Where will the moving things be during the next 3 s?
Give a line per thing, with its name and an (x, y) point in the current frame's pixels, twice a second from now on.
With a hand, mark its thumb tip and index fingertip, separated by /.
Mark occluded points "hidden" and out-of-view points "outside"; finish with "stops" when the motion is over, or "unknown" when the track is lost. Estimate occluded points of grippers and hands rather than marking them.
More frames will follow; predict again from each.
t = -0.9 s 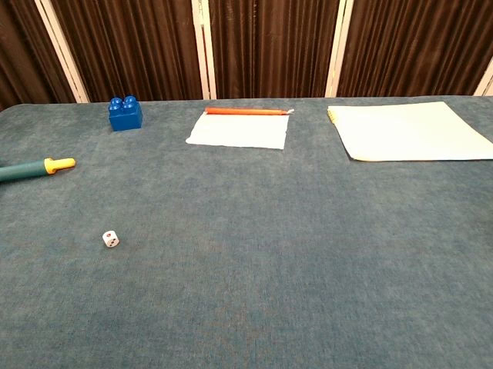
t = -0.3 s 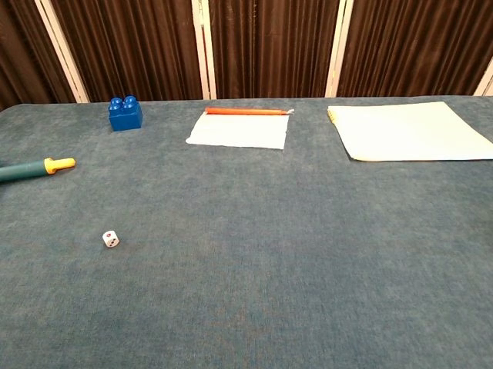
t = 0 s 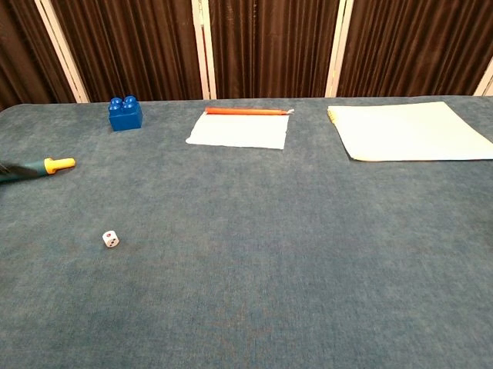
small white die: (111, 239) (111, 239) (111, 239) (111, 238) (109, 239) (99, 244) (99, 244)
left robot hand: (0, 217)/(39, 173) (49, 258)/(89, 215) (69, 271)/(109, 228) (69, 279)/(109, 233) (61, 286)/(102, 238) (37, 289)/(82, 242) outside

